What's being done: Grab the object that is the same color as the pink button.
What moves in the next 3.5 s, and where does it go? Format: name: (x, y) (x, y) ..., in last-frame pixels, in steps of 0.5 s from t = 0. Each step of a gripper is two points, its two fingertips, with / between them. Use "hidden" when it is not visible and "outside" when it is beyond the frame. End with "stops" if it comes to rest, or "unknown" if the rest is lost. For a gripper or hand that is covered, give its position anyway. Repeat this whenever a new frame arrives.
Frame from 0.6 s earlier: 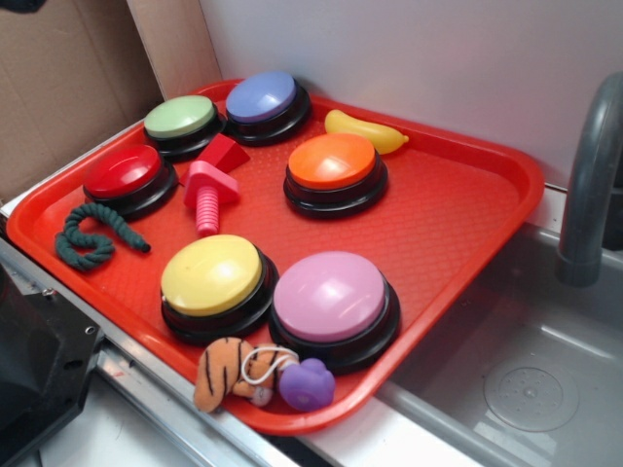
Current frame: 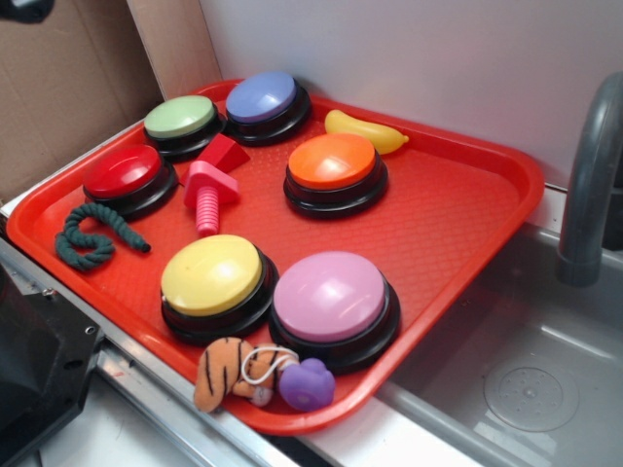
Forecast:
pink toy bolt: (209, 193) (209, 193) (209, 193) (209, 193) (208, 191) (204, 186) (190, 163) (159, 99)
robot's right gripper: outside/(45, 22) (44, 75)/(117, 62) (133, 142)/(205, 116) (180, 183)/(247, 157) (194, 210)/(251, 189) (207, 210)/(239, 198) (195, 195)/(229, 184) (171, 123)/(204, 117)

